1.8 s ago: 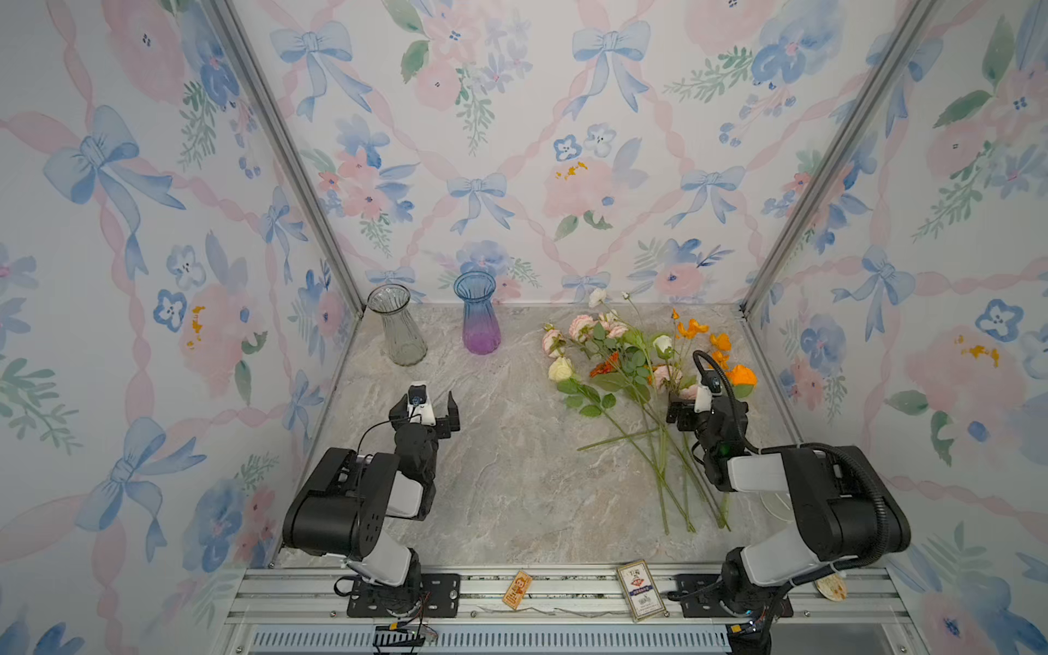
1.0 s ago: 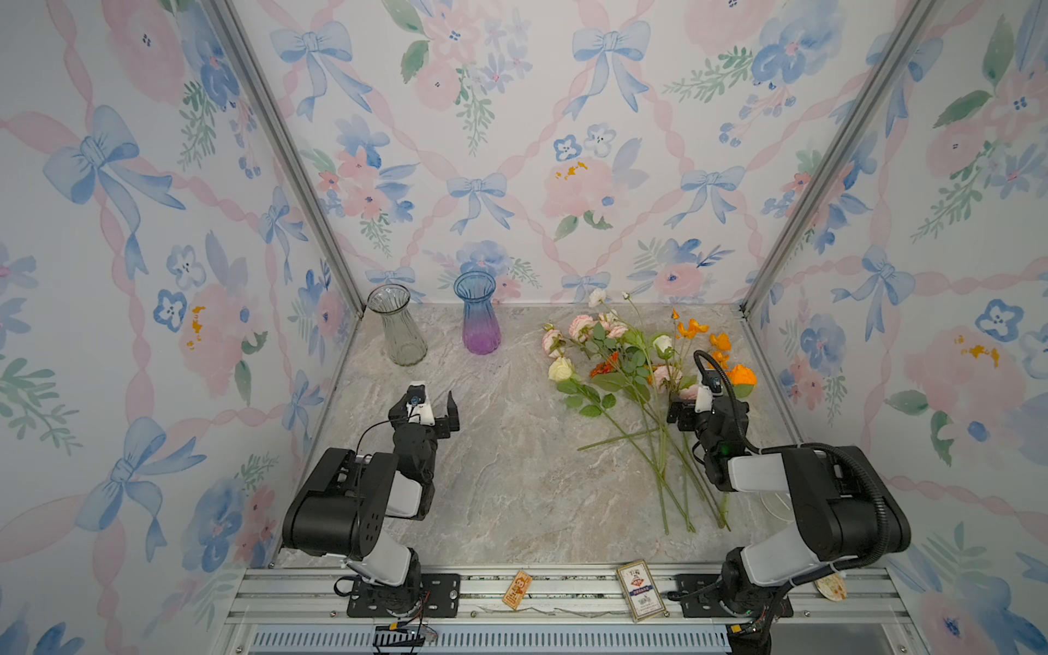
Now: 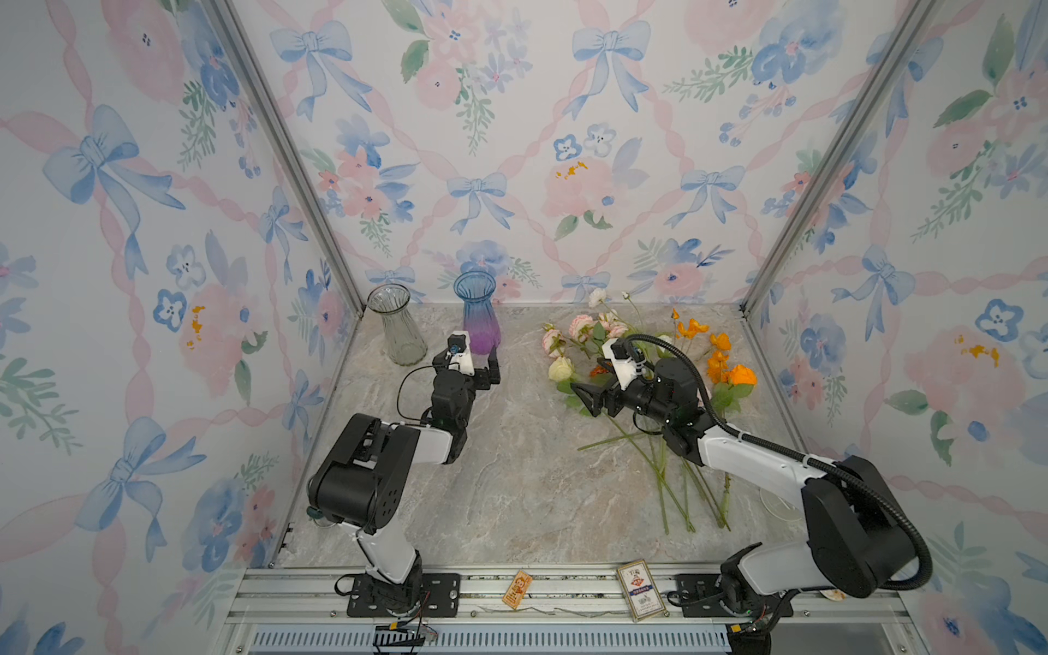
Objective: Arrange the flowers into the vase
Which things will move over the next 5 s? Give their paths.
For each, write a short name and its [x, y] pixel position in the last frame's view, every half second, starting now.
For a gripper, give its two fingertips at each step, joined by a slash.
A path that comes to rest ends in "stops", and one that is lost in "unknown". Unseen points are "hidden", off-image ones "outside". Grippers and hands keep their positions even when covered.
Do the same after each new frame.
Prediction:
blue-purple glass vase: [478, 313] [478, 313] [478, 313] [478, 313] [481, 313] [487, 330] [496, 379] [515, 425] [529, 434] stops
robot's left gripper: [456, 346]/[495, 348] [464, 318]/[501, 320] [459, 301]/[496, 300] [463, 299]/[497, 298] [468, 296]/[494, 298] [477, 307]/[502, 312] [487, 351]/[514, 359] [508, 405]/[533, 421] [525, 408]/[549, 426] [533, 406]/[557, 426] [524, 400]/[560, 430]
robot's right gripper: [571, 385]/[596, 361] [543, 419]/[563, 388] [545, 415]/[566, 386] [544, 414]/[565, 385] [543, 417]/[564, 387] [544, 417]/[564, 388] [553, 406]/[576, 378] [572, 438]/[599, 409] [581, 448]/[608, 418] [589, 452]/[617, 422] [593, 450]/[621, 421]

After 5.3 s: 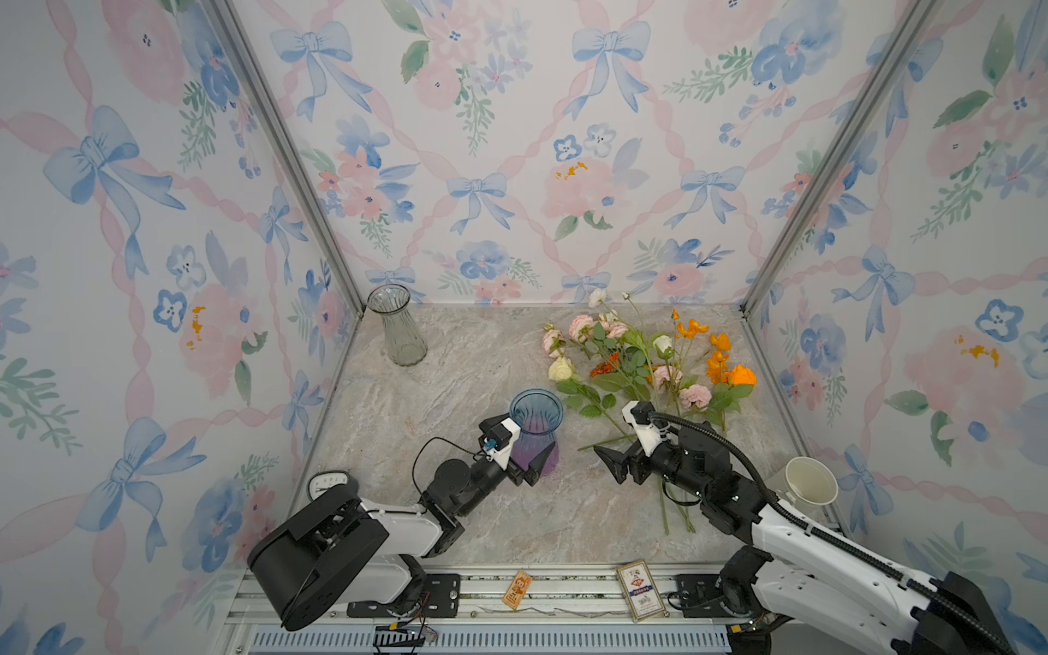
pale yellow rose: [608, 421] [608, 421] [608, 421] [608, 421] [608, 421] [608, 421] [608, 421] [598, 401] [605, 300] [612, 186] [544, 251]
robot's left gripper: [520, 413]/[554, 445] [477, 416]/[517, 440] [527, 335]/[567, 378] [541, 391]/[561, 443] [534, 384]/[557, 436] [532, 384]/[556, 436] [531, 384]/[554, 435] [523, 380]/[550, 432] [496, 368]/[530, 415] stops
robot's right gripper: [596, 447]/[624, 419] [623, 425]/[657, 412] [619, 425]/[642, 414] [607, 418]/[622, 410] [608, 426]/[620, 420] [611, 431]/[620, 426] [615, 430]/[616, 429] [606, 413]/[607, 412] [613, 335]/[614, 335] [602, 254]/[602, 253] [546, 306]/[547, 305]

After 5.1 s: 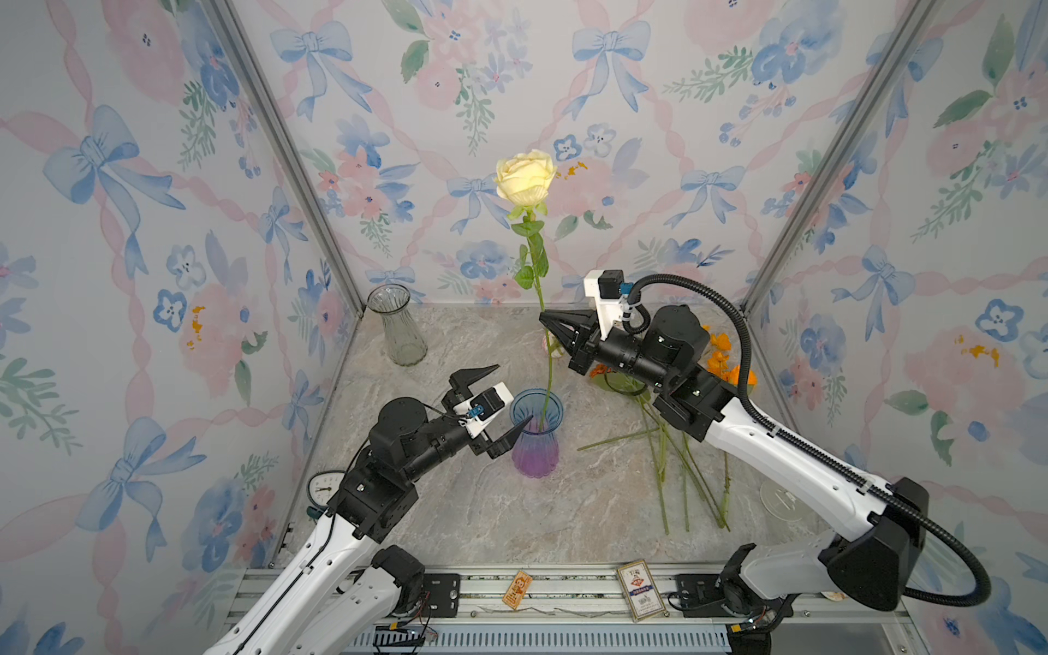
pale yellow rose: [534, 264] [512, 310] [503, 336] stops
pink flower stem with two blooms: [621, 393] [621, 393] [621, 393] [621, 393] [621, 393] [621, 393] [621, 393] [621, 393] [621, 393] [622, 388] [624, 362]
robot's left gripper: [498, 368]/[530, 415] [498, 368]/[529, 415] [498, 369]/[529, 416] [502, 372]/[532, 421] [524, 383]/[549, 435] [604, 366]/[630, 417] [607, 405]/[631, 452] [605, 400]/[629, 448] [605, 400]/[629, 448] [604, 400]/[627, 448] [598, 392]/[623, 441]
robot's right gripper: [541, 315]/[542, 315] [521, 357]/[522, 357] [518, 371]/[519, 369] [514, 381]/[521, 372] [569, 374]/[589, 358] [660, 393]/[685, 392] [648, 416]/[662, 415] [644, 413]/[658, 411] [642, 408]/[651, 406] [642, 408]/[643, 408] [641, 393]/[642, 393]

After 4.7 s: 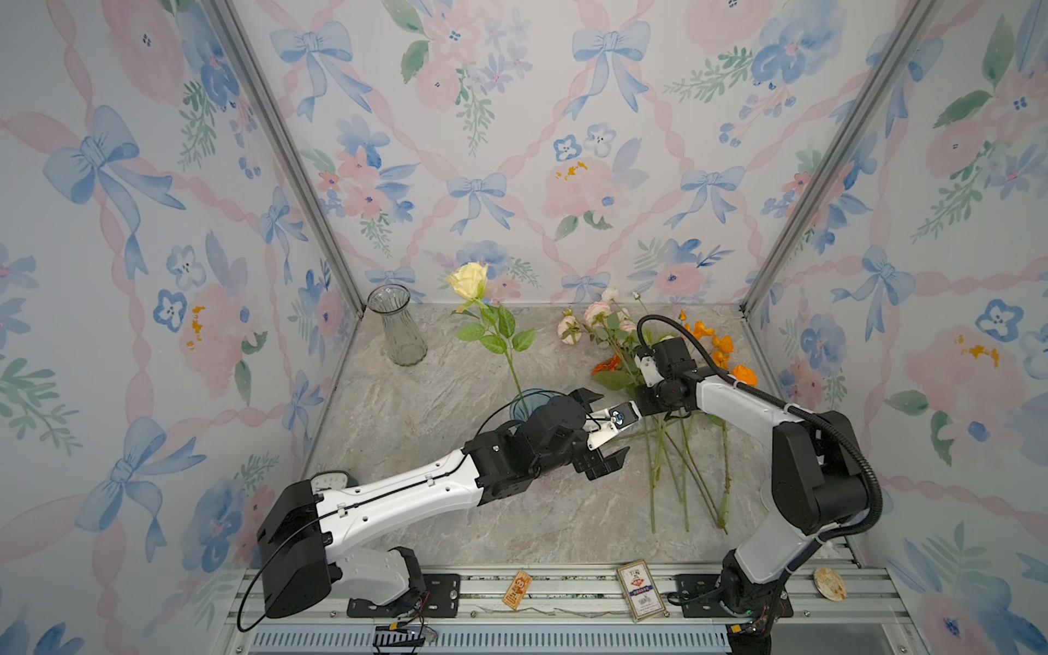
pink flower stem with two blooms: [624, 383] [624, 344] [611, 246] [603, 179] [571, 187] [543, 235] [529, 276] [514, 318] [525, 314] [536, 310] [547, 306]
robot's left gripper: [602, 398]/[626, 447] [579, 371]/[607, 418] [547, 367]/[580, 418] [523, 394]/[553, 441] [490, 391]/[529, 435] [486, 389]/[526, 431] [491, 390]/[529, 433] [492, 390]/[531, 433] [496, 390]/[533, 432] [512, 393]/[545, 438] [607, 378]/[632, 429]
robot's right gripper: [641, 402]/[642, 402] [645, 380]/[646, 380] [628, 330]/[630, 329] [608, 284]/[609, 283] [562, 305]/[563, 305] [539, 353]/[540, 353] [538, 375]/[539, 374] [533, 384]/[538, 381] [533, 390]/[557, 380] [593, 385]/[630, 375] [694, 402]/[717, 408]

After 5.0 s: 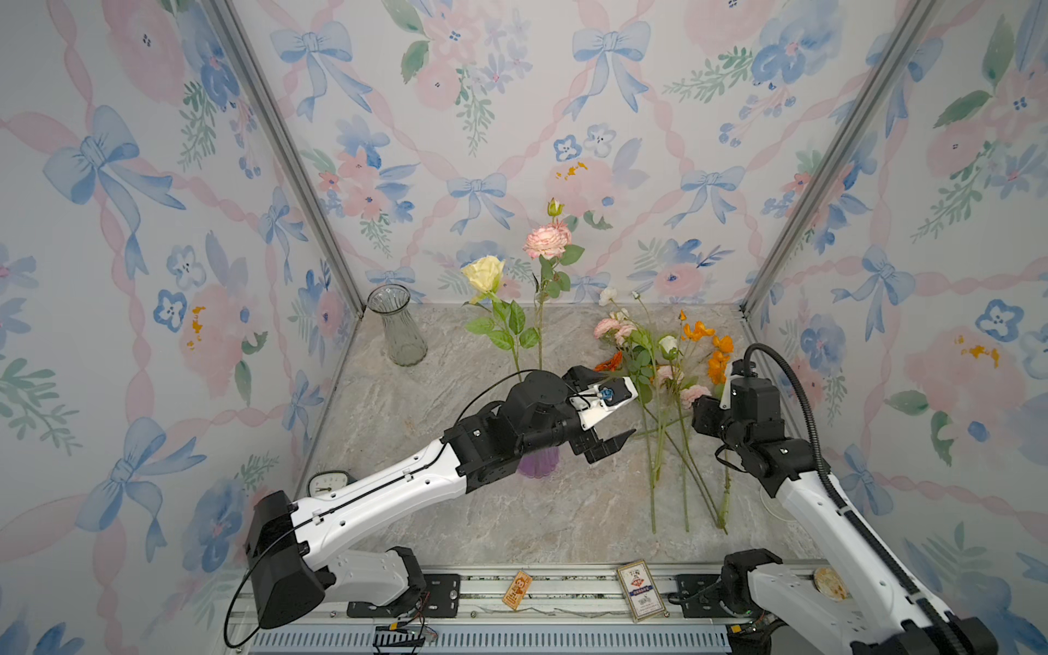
white rose: [686, 419] [686, 419] [686, 419] [686, 419] [684, 419] [694, 388] [702, 336] [681, 287] [662, 278] [596, 313] [578, 339]
robot's left gripper: [607, 378]/[632, 429] [605, 414]/[624, 466] [604, 412]/[623, 465] [605, 413]/[623, 465] [605, 413]/[623, 465] [602, 409]/[622, 462] [561, 371]/[584, 423] [545, 360]/[568, 414] [542, 359]/[566, 412] stops
robot's right gripper: [694, 402]/[717, 408] [675, 414]/[689, 416] [674, 408]/[686, 409] [673, 406]/[682, 407] [674, 408]/[675, 408] [688, 382]/[690, 382] [685, 336]/[686, 336] [653, 292]/[655, 292] [631, 280]/[632, 280] [569, 328]/[570, 327] [552, 356]/[553, 355]

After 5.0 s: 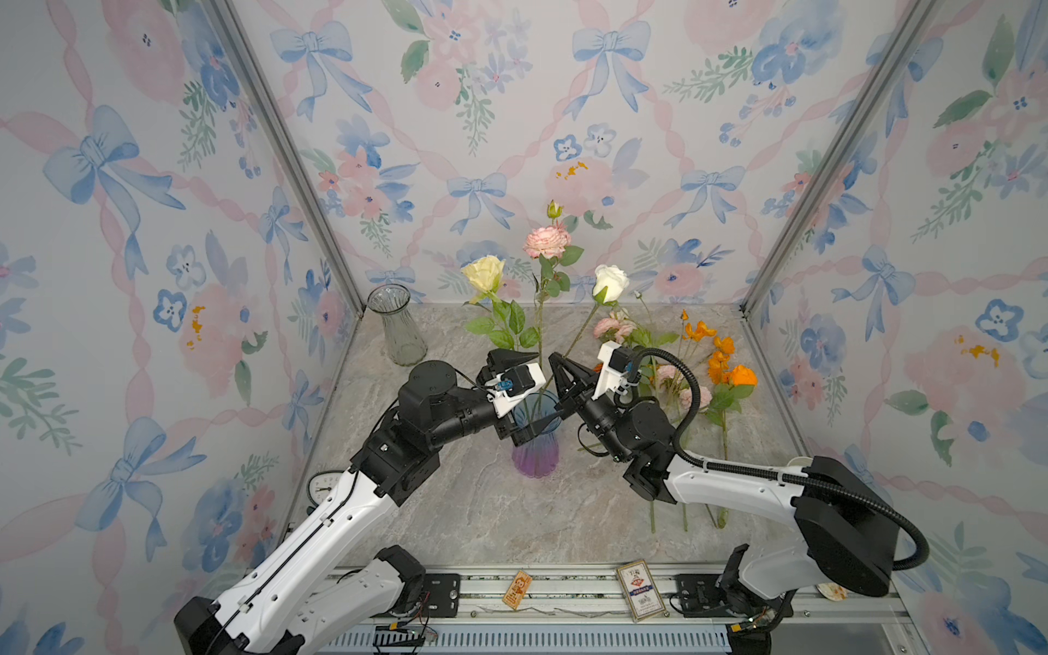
white rose: [578, 339] [570, 362] [584, 364] stops
orange poppy stem: [693, 398] [693, 398] [693, 398] [693, 398] [693, 398] [693, 398] [693, 398] [692, 398] [689, 397] [691, 384] [695, 368]
robot's left gripper: [537, 356]/[561, 409] [538, 356]/[562, 409] [538, 356]/[562, 409] [538, 356]/[562, 409] [550, 363]/[574, 413] [588, 405]/[604, 459] [601, 421]/[612, 478] stops
robot's right gripper: [552, 356]/[553, 355] [546, 371]/[550, 369] [541, 387]/[564, 379] [547, 399]/[584, 384] [597, 414]/[636, 405] [670, 411]/[694, 418] [658, 423]/[672, 428] [653, 434]/[664, 438] [653, 437]/[657, 439] [664, 426]/[666, 426] [678, 421]/[679, 421]

